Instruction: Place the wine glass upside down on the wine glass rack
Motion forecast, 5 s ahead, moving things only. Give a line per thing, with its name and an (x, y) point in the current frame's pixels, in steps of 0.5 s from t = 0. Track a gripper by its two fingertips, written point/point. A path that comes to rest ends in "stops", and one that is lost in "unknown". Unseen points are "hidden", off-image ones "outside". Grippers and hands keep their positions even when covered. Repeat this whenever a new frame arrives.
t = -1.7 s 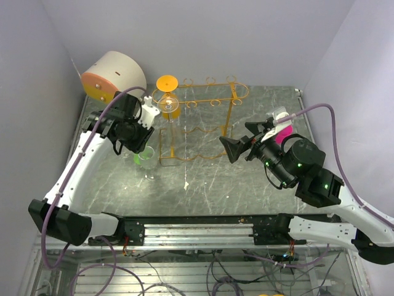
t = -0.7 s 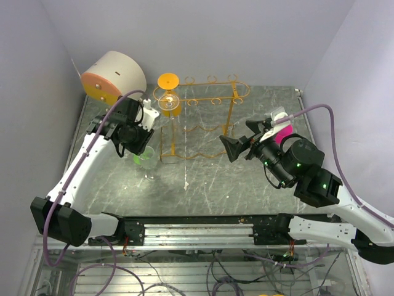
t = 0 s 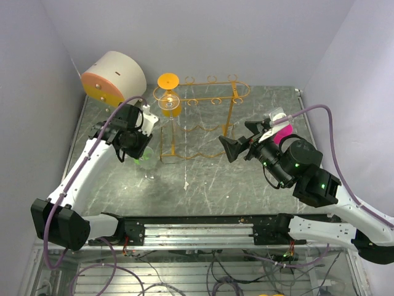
clear wine glass: (148, 163) (145, 164) (140, 155) (133, 135) (128, 131) (124, 131) (125, 131) (126, 131) (127, 131) (128, 133) (145, 143)
robot's left gripper: (136, 151)/(141, 155) (137, 154)/(137, 154) (134, 149)/(134, 149) (118, 125)/(118, 125) (112, 125)/(112, 125) (107, 127)/(107, 127) (106, 129)/(106, 129) (108, 130)/(108, 130) (107, 129)/(107, 129) (88, 122)/(117, 139) (64, 122)/(102, 143)
robot's right gripper: (221, 135)/(245, 121) (221, 135)/(246, 121) (208, 143)/(229, 126) (188, 161)/(203, 143) (170, 151)/(176, 160) (148, 119)/(146, 136) (137, 119)/(136, 131) (130, 122)/(130, 126) (130, 120)/(130, 121) (133, 120)/(133, 121) (147, 124)/(148, 125)

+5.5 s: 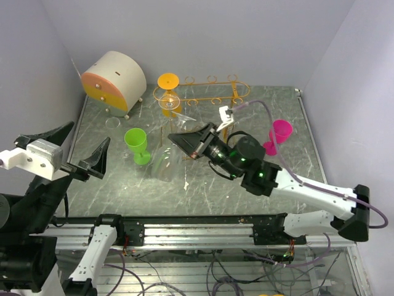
clear wine glass: (169, 154) (212, 151) (233, 145) (260, 127) (268, 114) (269, 90) (256, 81) (237, 78) (226, 83) (230, 84) (231, 88)
robot's left gripper: (72, 121)/(107, 135) (93, 117)/(122, 131) (99, 96)/(122, 108) (98, 93)/(121, 103) (100, 94)/(122, 104) (100, 98)/(122, 107) (99, 101)/(120, 110) stops
robot's right gripper: (170, 135)/(171, 135) (212, 137)/(213, 137) (238, 127)/(240, 127) (255, 114)/(256, 113) (269, 100)/(271, 100) (269, 76)/(270, 75) (258, 70)/(259, 70) (230, 71)/(230, 71) (224, 74)/(225, 73) (229, 75)/(229, 74) (228, 77)/(229, 76)

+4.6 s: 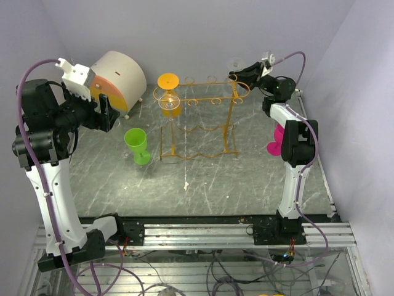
clear wine glass: (231, 84) (230, 89) (230, 93) (230, 97) stops
robot's left gripper: (97, 104)/(119, 112) (98, 104)/(119, 112) (98, 105)/(120, 113) (99, 106)/(120, 114) (99, 106)/(120, 114) (101, 106)/(122, 115) (100, 105)/(123, 114) (98, 111)/(120, 118) (104, 123)/(122, 127) (103, 112)/(111, 113) (105, 118)/(112, 119)
robot's right gripper: (229, 74)/(230, 73) (227, 78)/(228, 77) (227, 84)/(227, 83) (228, 89)/(228, 88) (230, 89)/(231, 85) (232, 98)/(238, 80) (239, 91)/(251, 75) (249, 96)/(268, 83) (262, 101)/(283, 102) (252, 125)/(268, 128) (251, 126)/(266, 129)

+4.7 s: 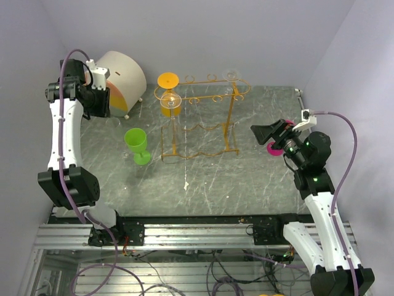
clear champagne flute: (118, 136) (119, 135) (119, 135) (110, 119) (97, 96) (102, 80) (104, 79) (108, 78) (110, 79) (112, 81) (113, 82)
robot's left gripper: (104, 114)/(111, 115) (105, 120)/(113, 121) (110, 123)/(110, 123) (89, 103)/(89, 103) (78, 97)/(78, 97) (82, 81)/(82, 81) (83, 81)/(83, 81) (86, 80)/(86, 80) (90, 81)/(90, 81) (91, 84)/(91, 84) (91, 85)/(91, 85)
robot's right gripper: (253, 126)/(268, 129) (251, 127)/(266, 129) (251, 126)/(266, 128) (250, 123)/(264, 121) (258, 90)/(253, 104) (184, 54)/(182, 76) (137, 63)/(141, 79) (118, 62)/(121, 78) (114, 65)/(115, 73) (115, 68)/(115, 74) (117, 63)/(117, 74)

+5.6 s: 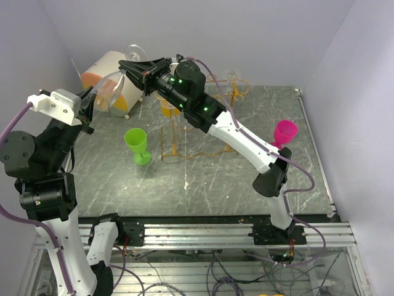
clear champagne flute: (115, 83) (122, 83) (137, 79) (160, 74) (205, 98) (227, 127) (243, 129) (243, 124) (239, 121) (237, 121) (235, 122)
robot's left gripper: (93, 87)/(93, 87) (100, 93)/(105, 96) (97, 95)/(122, 111) (86, 85)/(113, 98) (89, 88)/(112, 96) (94, 92)/(112, 96) (97, 101)/(114, 105) (94, 104)/(111, 108) (93, 105)/(111, 109) stops
robot's right gripper: (120, 65)/(120, 67) (127, 67)/(127, 68) (145, 58)/(145, 59) (166, 49)/(166, 50) (208, 73)/(208, 72) (226, 114)/(227, 113) (239, 115)/(241, 114) (238, 108)/(239, 108) (236, 105)/(237, 104) (234, 105)/(235, 105) (231, 109)/(236, 107)

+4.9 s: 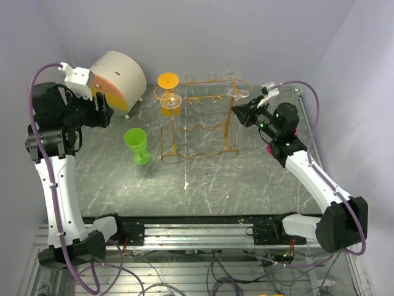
green plastic goblet: (138, 146) (138, 146) (138, 146) (138, 146) (138, 146) (138, 146) (138, 145) (130, 134) (98, 107) (85, 94) (101, 94)
robot's left gripper: (95, 106)/(113, 110) (96, 107)/(114, 111) (101, 110)/(119, 114) (112, 119)/(130, 124) (121, 122)/(134, 126) (124, 128)/(131, 131) (126, 131)/(130, 132) (121, 121)/(121, 121) (77, 102)/(77, 102) (60, 100)/(60, 100) (76, 103)/(76, 103)
robot's right gripper: (233, 107)/(235, 106) (230, 110)/(239, 107) (229, 113)/(246, 107) (235, 129)/(252, 128) (237, 141)/(251, 136) (241, 140)/(256, 134) (242, 140)/(257, 134) (244, 143)/(255, 132) (246, 122)/(241, 112) (144, 96)/(147, 108) (120, 78)/(122, 93)

